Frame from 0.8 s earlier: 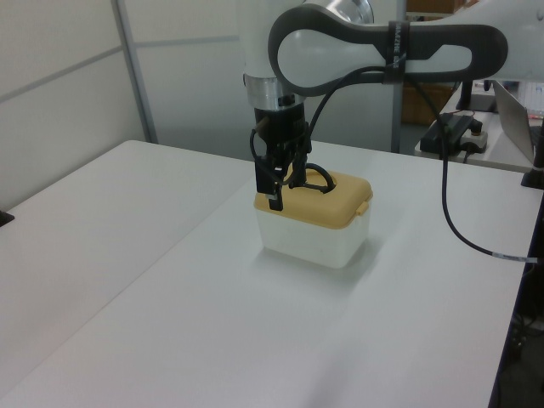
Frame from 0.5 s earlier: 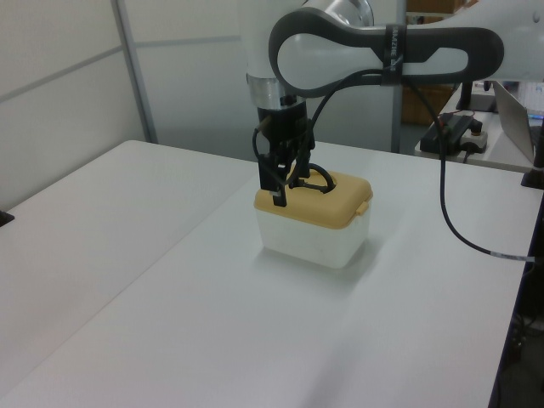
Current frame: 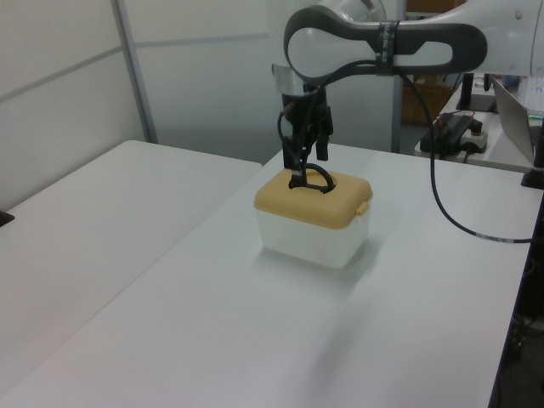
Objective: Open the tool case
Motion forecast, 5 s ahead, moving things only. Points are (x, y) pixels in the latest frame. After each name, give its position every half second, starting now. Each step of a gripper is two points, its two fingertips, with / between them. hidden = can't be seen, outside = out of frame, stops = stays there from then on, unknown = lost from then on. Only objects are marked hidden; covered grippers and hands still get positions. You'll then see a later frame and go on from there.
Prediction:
yellow lid with black handle: (314, 196) (314, 196) (314, 196) (314, 196) (314, 195) (308, 184) (273, 198) (243, 251) (237, 307) (237, 332) (239, 334)
gripper: (322, 160)/(302, 183) (327, 145)/(305, 163) (326, 151)/(310, 170) (326, 169)/(314, 183) (321, 179)/(318, 183) (317, 171)/(316, 172) (281, 175)/(279, 176) (243, 226)/(241, 228) (242, 290)/(241, 292) (241, 317)/(240, 319) (241, 307)/(234, 317)

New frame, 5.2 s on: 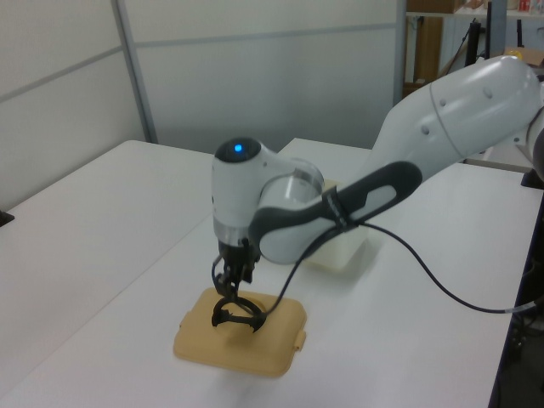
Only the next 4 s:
gripper: (246, 283)/(233, 299) (280, 221)/(259, 248) (312, 164)/(293, 188) (331, 147)/(309, 169) (336, 144)/(313, 165) stops

